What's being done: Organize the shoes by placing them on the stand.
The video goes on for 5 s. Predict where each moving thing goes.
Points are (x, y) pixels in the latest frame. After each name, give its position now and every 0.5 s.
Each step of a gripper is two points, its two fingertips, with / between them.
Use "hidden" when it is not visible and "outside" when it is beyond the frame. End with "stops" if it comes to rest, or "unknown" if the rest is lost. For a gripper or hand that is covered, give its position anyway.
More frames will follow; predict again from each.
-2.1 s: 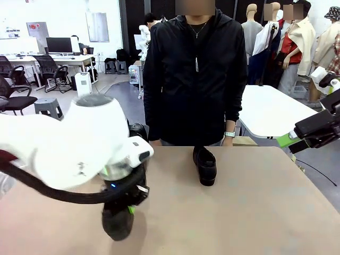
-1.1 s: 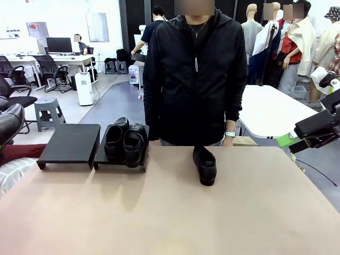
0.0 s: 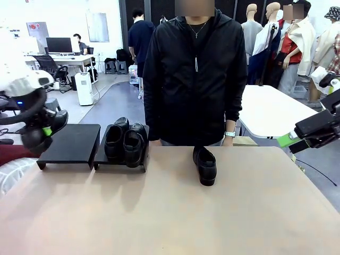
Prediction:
black leather shoe: (45, 132) (52, 124) (57, 128) (58, 135) stops
robot's left gripper: (49, 132)/(48, 132) (56, 124)/(55, 124) (61, 133)/(60, 133) (64, 136)/(56, 135) (66, 125)/(48, 125) (36, 143)/(26, 146) (18, 154)/(15, 156) (25, 150)/(20, 153) (48, 140)/(35, 148) (45, 139)/(32, 147) (45, 139)/(32, 147)
robot's right gripper: (291, 151)/(280, 143) (291, 151)/(280, 143) (291, 151)/(280, 143) (291, 151)/(280, 143) (291, 151)/(280, 143) (291, 151)/(280, 143) (291, 151)/(280, 143) (291, 151)/(280, 143) (291, 151)/(280, 143) (291, 151)/(280, 143) (255, 147)/(239, 147)

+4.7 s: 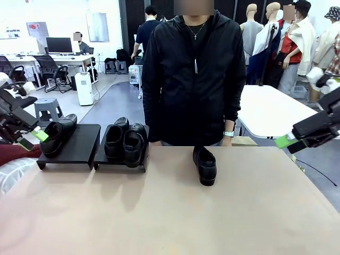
black leather shoe: (205, 165) (205, 165) (205, 165) (205, 165) (205, 165) (205, 165) (205, 165) (205, 165) (211, 168) (216, 175) (198, 190)
robot's right gripper: (289, 151)/(278, 144) (236, 142)/(217, 145) (224, 140)/(204, 144) (211, 144)/(191, 149) (202, 154)/(182, 156) (207, 161)/(186, 162) (201, 162)/(186, 162) (198, 162)/(194, 162) (203, 160)/(203, 160) (215, 170)/(214, 170) (217, 176)/(216, 176)

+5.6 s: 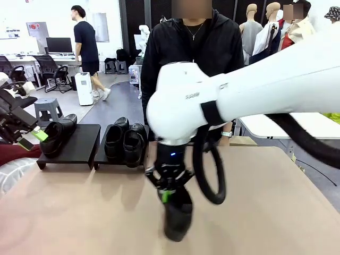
black leather shoe: (176, 208) (165, 209) (155, 211) (144, 213) stops
robot's left gripper: (44, 139)/(32, 146) (44, 139)/(32, 146) (44, 139)/(32, 147) (44, 139)/(32, 147) (44, 139)/(32, 147) (44, 139)/(32, 147) (44, 139)/(32, 147) (44, 139)/(32, 147) (44, 139)/(32, 147) (106, 171)/(81, 171) (132, 197)/(104, 194)
robot's right gripper: (164, 202)/(163, 202) (137, 202)/(136, 202) (141, 200)/(132, 199) (179, 193)/(152, 187) (260, 194)/(230, 178) (298, 171)/(277, 155) (294, 171)/(272, 156) stops

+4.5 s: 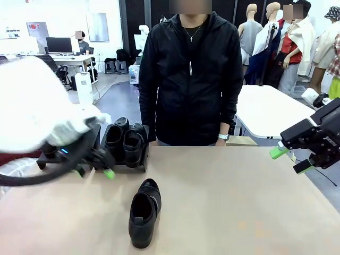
black leather shoe: (144, 213) (144, 213) (144, 213) (144, 213) (144, 213) (141, 214) (130, 198) (71, 156) (45, 144) (47, 140) (60, 136)
robot's left gripper: (106, 171)/(81, 171) (132, 197)/(104, 194) (137, 202)/(110, 199) (140, 213)/(115, 209) (135, 210)/(122, 208) (133, 210)/(131, 209) (130, 192)/(129, 192) (67, 133)/(66, 133) (33, 145)/(31, 145) (35, 140)/(34, 140) (59, 122)/(58, 122)

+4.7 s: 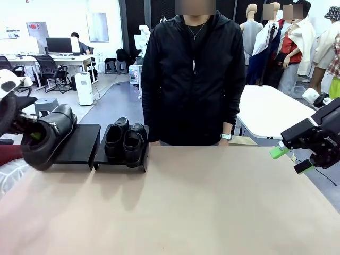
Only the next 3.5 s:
black leather shoe: (49, 138) (68, 135) (83, 133) (83, 136) stops
robot's left gripper: (39, 135)/(37, 135) (70, 124)/(68, 124) (76, 132)/(74, 132) (77, 131)/(72, 131) (79, 122)/(64, 122) (60, 135)/(41, 132) (29, 152)/(26, 149) (34, 149)/(31, 148)

